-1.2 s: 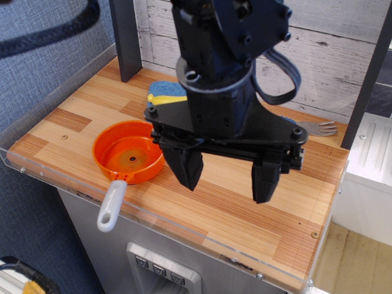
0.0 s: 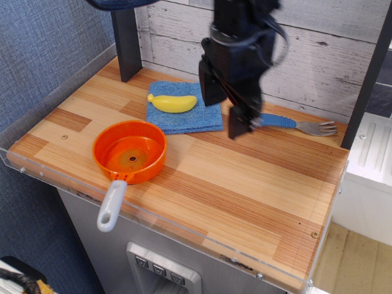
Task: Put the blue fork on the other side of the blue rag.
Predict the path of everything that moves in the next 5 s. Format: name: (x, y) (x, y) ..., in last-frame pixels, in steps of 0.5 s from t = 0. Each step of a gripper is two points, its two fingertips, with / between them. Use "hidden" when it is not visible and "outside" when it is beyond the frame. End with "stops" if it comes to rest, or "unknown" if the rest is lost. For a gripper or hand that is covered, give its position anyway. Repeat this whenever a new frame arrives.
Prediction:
blue-handled fork: (284, 124) (284, 124) (284, 124) (284, 124) (284, 124) (278, 114) (258, 99) (191, 92) (126, 97) (95, 103) (94, 115)
black robot gripper: (211, 104)/(235, 137) (228, 101)/(247, 130) (246, 97)/(259, 123) (252, 103)/(262, 126) (252, 115)/(260, 135) (249, 117)/(256, 127) (229, 104)/(238, 114) (163, 100)/(175, 111) (98, 106)/(112, 116) (69, 112)/(83, 123) (67, 125)/(82, 136)

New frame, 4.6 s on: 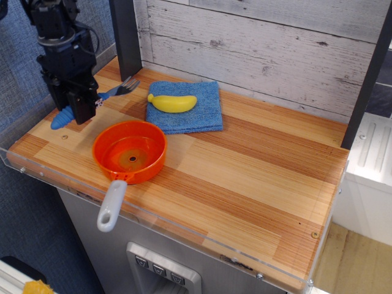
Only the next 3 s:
blue-handled fork: (95, 102) (93, 119) (94, 125) stops
black robot gripper: (69, 113)/(83, 123) (67, 129)/(82, 139) (60, 135)/(81, 146) (52, 123)/(78, 137) (63, 100)/(91, 119) (115, 89)/(140, 112) (183, 91)/(205, 118)

